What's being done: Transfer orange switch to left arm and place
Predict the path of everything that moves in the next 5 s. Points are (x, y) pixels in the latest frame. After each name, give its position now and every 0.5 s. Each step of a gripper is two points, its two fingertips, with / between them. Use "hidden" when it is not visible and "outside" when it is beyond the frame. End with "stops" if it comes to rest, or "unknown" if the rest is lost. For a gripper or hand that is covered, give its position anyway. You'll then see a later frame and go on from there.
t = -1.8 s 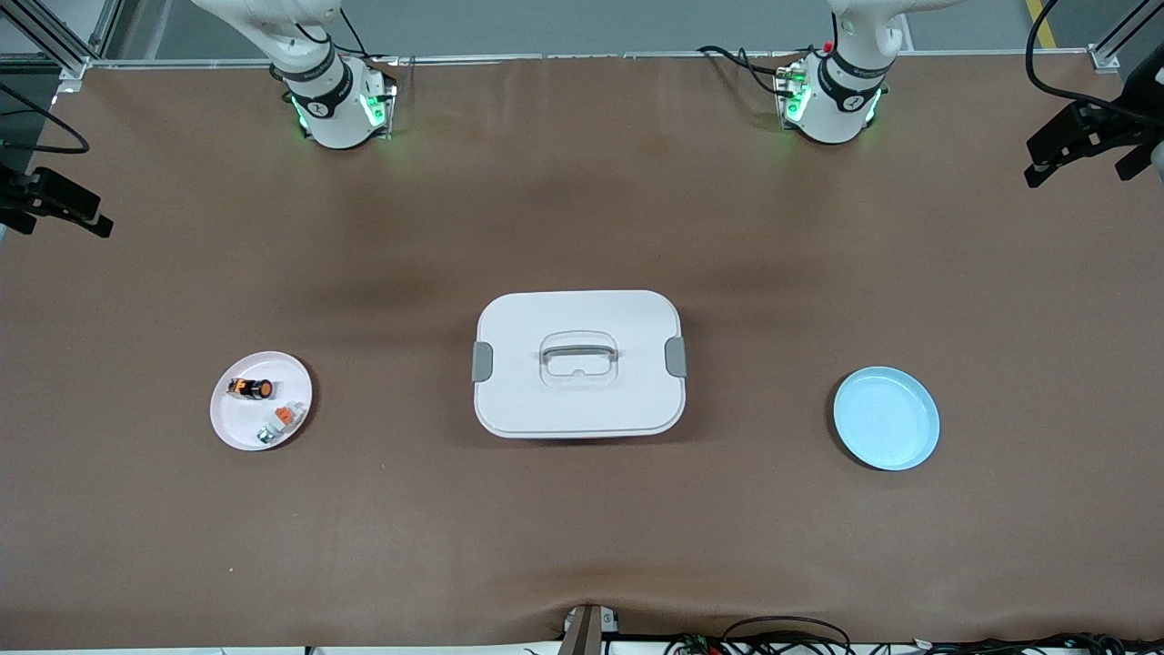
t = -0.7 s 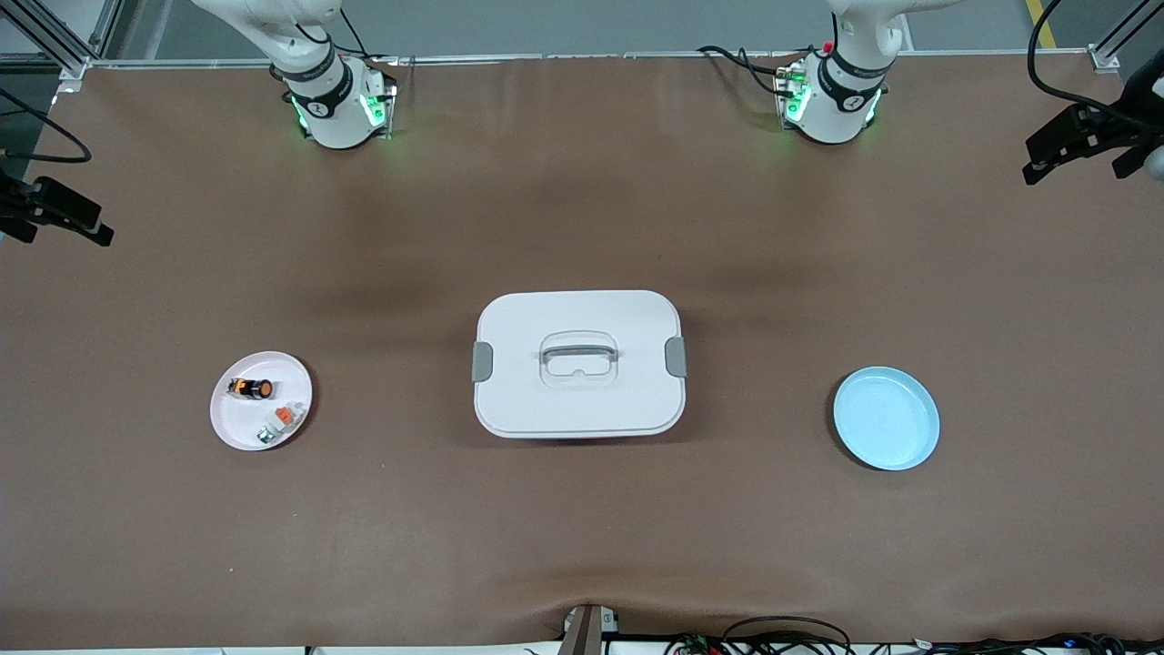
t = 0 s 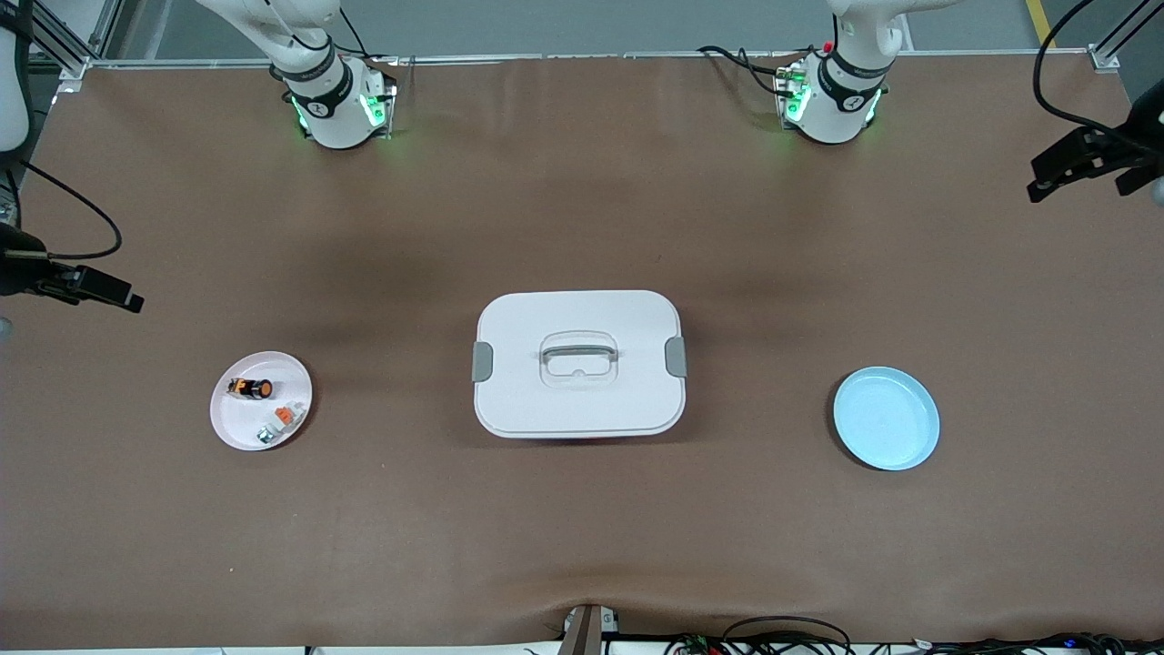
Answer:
robot's left gripper: (1032, 197)/(1113, 191) (1087, 194)/outside (1116, 192)/outside (1114, 214)/outside (1110, 230)/outside (1056, 243)/(1139, 235) (1014, 249)/(1092, 247) (1004, 249)/(1081, 248) (993, 258)/(1068, 258) stops
robot's right gripper: (81, 298)/(137, 305) (123, 318)/(172, 326) (170, 341)/(212, 345) (182, 359)/(223, 361) (192, 376)/(234, 378) (207, 386)/(248, 387) (216, 385)/(256, 386) (225, 385)/(266, 386) (231, 384)/(271, 385) stops

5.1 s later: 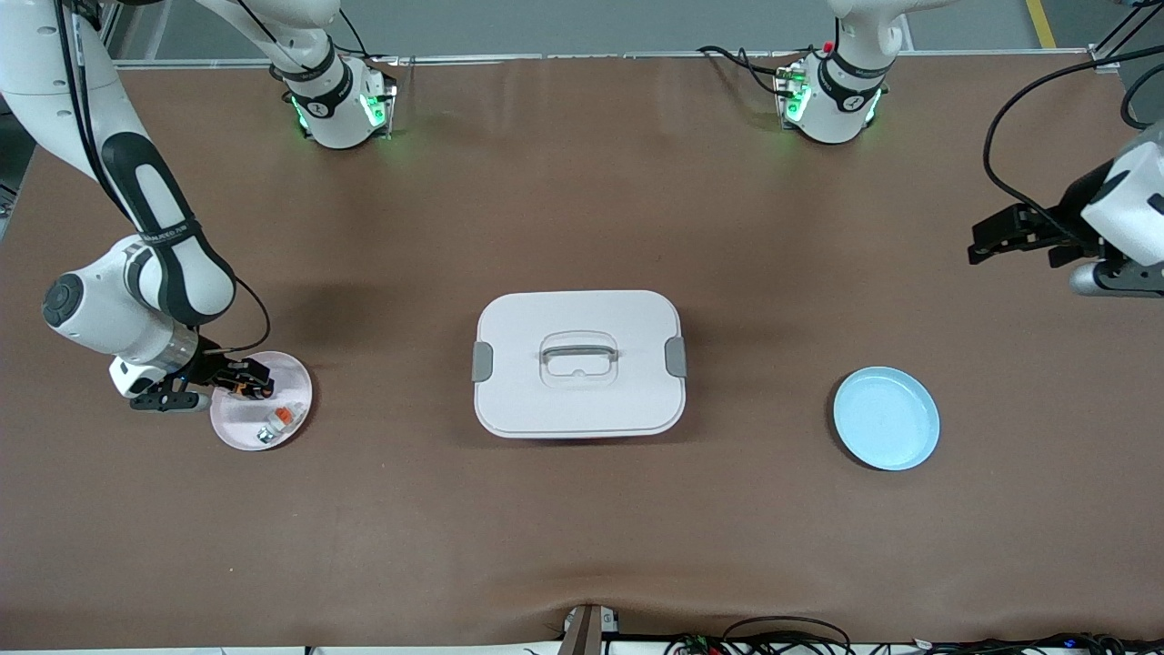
black and orange switch: (251, 388) (251, 388) (255, 386) (272, 385) (305, 373) (344, 353) (391, 333) (435, 319) (476, 307) (514, 296) (532, 294)
robot's left gripper: (971, 257)/(1045, 261) (921, 245)/(986, 254) (917, 244)/(981, 254) (919, 243)/(983, 253) (917, 228)/(981, 238) (911, 210)/(974, 221) (896, 192)/(954, 207) (866, 171)/(917, 196) (822, 146)/(865, 180) (736, 147)/(784, 184) (614, 163)/(669, 193)
robot's right gripper: (237, 387)/(268, 385) (236, 386)/(267, 385) (238, 385)/(269, 384) (255, 377)/(283, 383) (294, 353)/(322, 373) (333, 332)/(356, 365) (391, 313)/(404, 358) (451, 300)/(454, 349) (502, 285)/(504, 337) (519, 273)/(521, 325) (541, 272)/(541, 324)

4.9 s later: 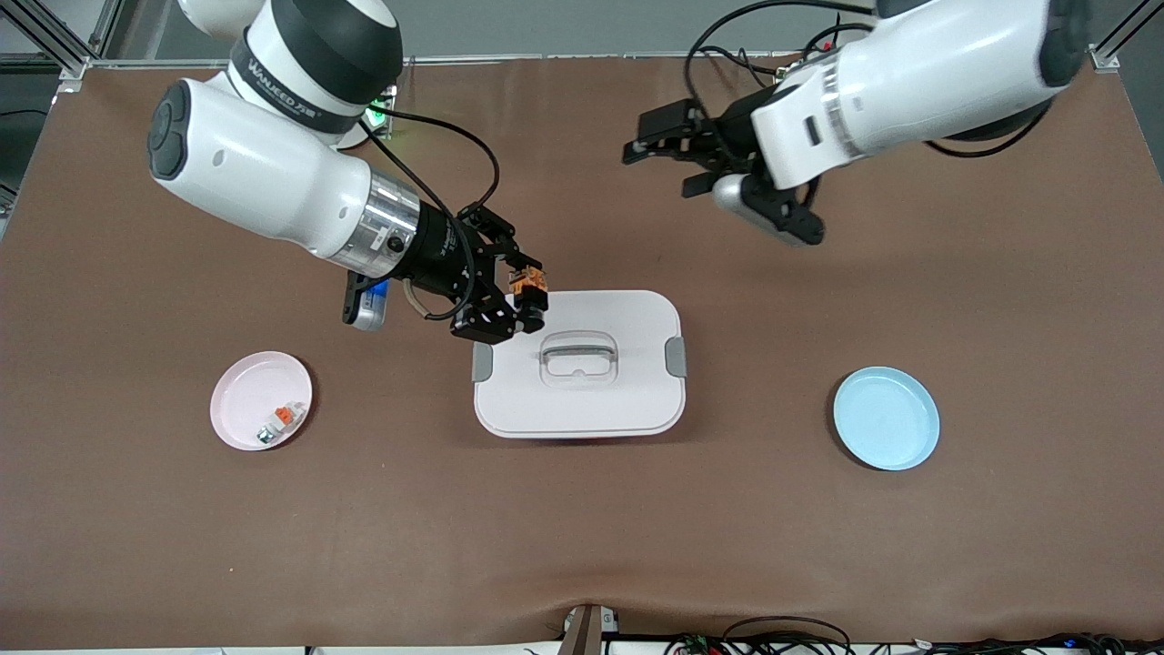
black and orange switch: (529, 295) (546, 289) (549, 289) (562, 295) (566, 299) (567, 300) (568, 301) (569, 301) (572, 302) (587, 306) (717, 318)
robot's left gripper: (625, 157)/(679, 188) (585, 192)/(639, 217) (583, 230)/(633, 252) (568, 265)/(617, 283) (562, 271)/(611, 289) (546, 276)/(595, 294) (538, 279)/(566, 289) (539, 280)/(562, 289) (540, 280)/(563, 289) (560, 281)/(584, 289) (644, 283)/(667, 287)
robot's right gripper: (538, 272)/(538, 325) (553, 266)/(553, 318) (556, 265)/(556, 318) (568, 269)/(568, 321) (570, 271)/(570, 323) (572, 271)/(572, 322) (573, 272)/(573, 323) (572, 272)/(573, 323) (571, 269)/(571, 327) (568, 264)/(569, 332) (483, 296)/(506, 351)

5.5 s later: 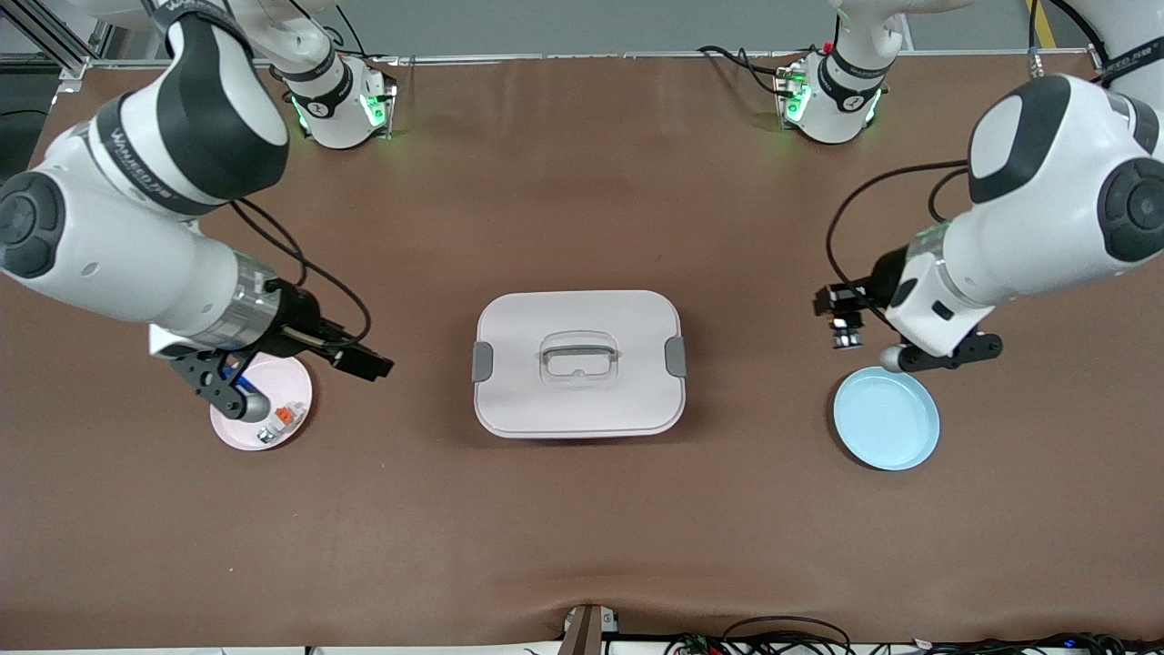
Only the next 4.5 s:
black and orange switch: (846, 329) (877, 361) (903, 390) (902, 403) (902, 411) stops
robot's left gripper: (818, 308)/(843, 305) (892, 354)/(916, 350) (885, 375)/(908, 374) (889, 389)/(911, 390) (892, 398)/(919, 399) (920, 411)/(977, 414) (999, 368)/(1073, 367) (1027, 330)/(1105, 326) (1013, 259)/(1092, 252) (997, 234)/(1074, 227)
robot's right gripper: (339, 335)/(385, 367) (211, 351)/(273, 360) (138, 338)/(207, 339) (97, 323)/(168, 321) (91, 317)/(161, 314) (59, 296)/(135, 294) (55, 289)/(132, 288) (55, 283)/(130, 282) (39, 283)/(116, 283) (29, 287)/(108, 287)

